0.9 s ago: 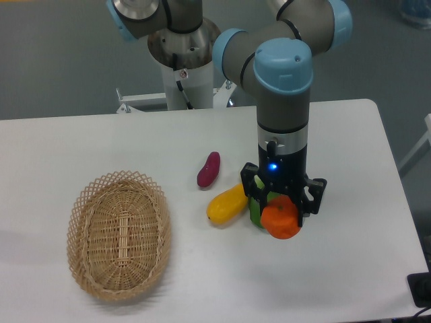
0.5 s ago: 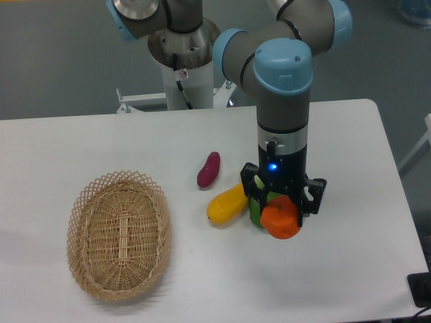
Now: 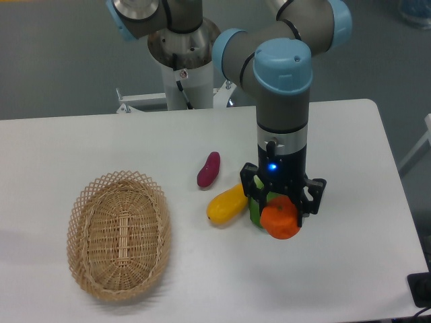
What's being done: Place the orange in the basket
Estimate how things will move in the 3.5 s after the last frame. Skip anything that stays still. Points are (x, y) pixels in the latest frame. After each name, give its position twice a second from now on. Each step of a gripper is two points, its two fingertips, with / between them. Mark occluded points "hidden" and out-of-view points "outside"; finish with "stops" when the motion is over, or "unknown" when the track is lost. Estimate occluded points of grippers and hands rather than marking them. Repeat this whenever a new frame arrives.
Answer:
orange: (281, 218) (266, 224) (200, 235) (127, 244) (114, 245) (112, 246) (116, 246) (116, 246)
gripper: (299, 223)/(267, 214) (291, 226)/(259, 218) (211, 240)/(182, 231) (143, 248)/(118, 237) (126, 249)/(101, 238) (127, 250)/(102, 239) (131, 250)/(97, 236) (143, 250)/(107, 237)

